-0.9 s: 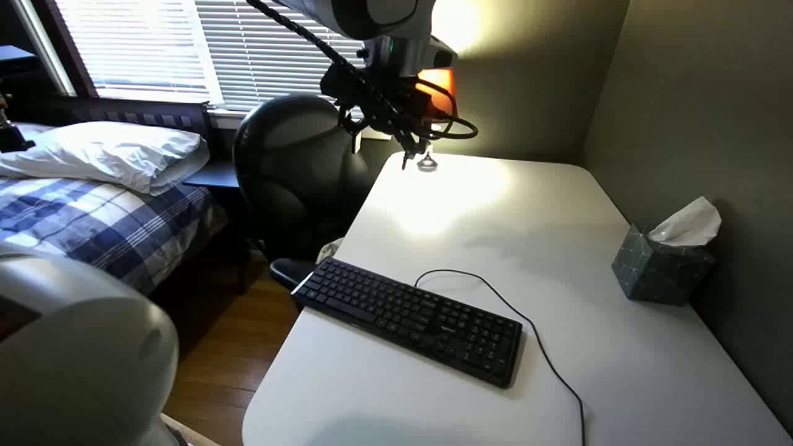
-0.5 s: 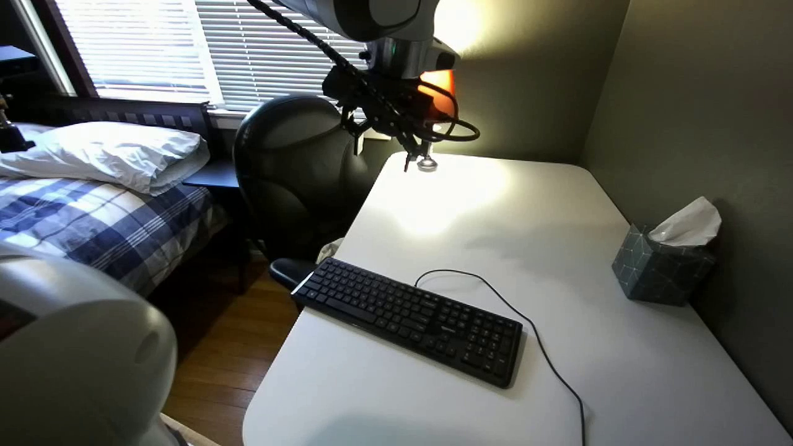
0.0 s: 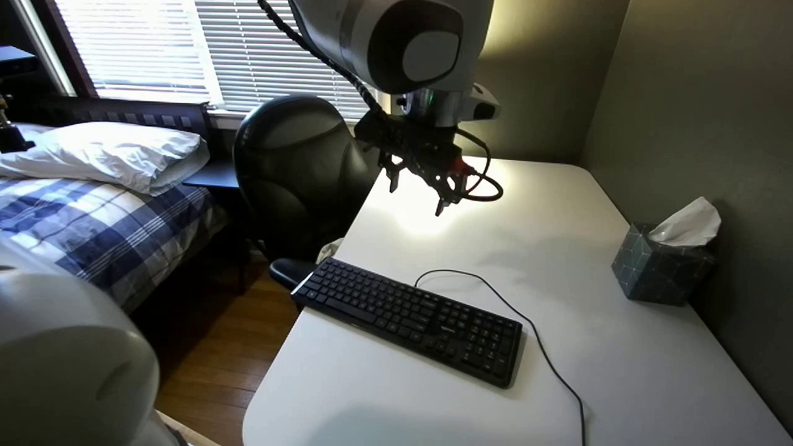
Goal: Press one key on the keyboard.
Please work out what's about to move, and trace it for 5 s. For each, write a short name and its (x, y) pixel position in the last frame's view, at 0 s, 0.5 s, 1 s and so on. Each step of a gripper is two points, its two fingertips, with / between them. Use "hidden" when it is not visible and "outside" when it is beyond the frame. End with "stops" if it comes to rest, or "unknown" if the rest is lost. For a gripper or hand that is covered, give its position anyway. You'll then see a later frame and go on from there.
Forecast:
gripper: (437, 213)/(395, 193) (449, 257)/(410, 233) (444, 285)/(425, 270) (446, 289)/(445, 289) (453, 299)/(453, 298) (459, 306)/(458, 306) (457, 307)/(457, 307) (461, 308)/(461, 308) stops

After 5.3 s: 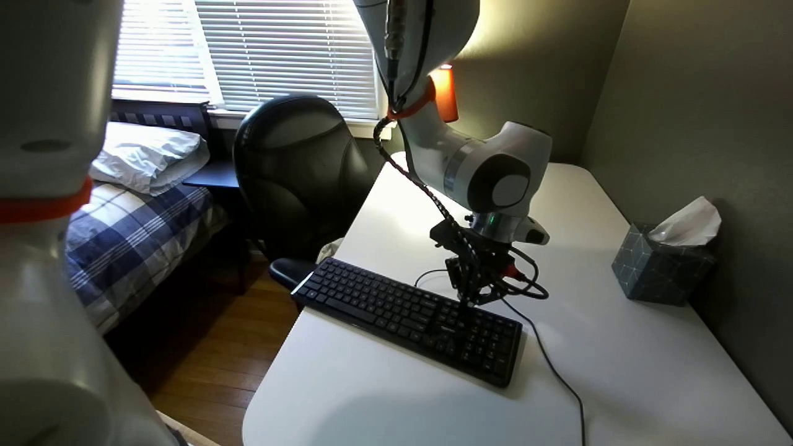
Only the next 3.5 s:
gripper: (463, 313)/(462, 313) (463, 313)/(463, 313) (464, 313)/(463, 313) (464, 313)/(463, 313) (463, 308)/(463, 308) (472, 304)/(453, 292) (484, 289)/(444, 271) (491, 272)/(446, 258)

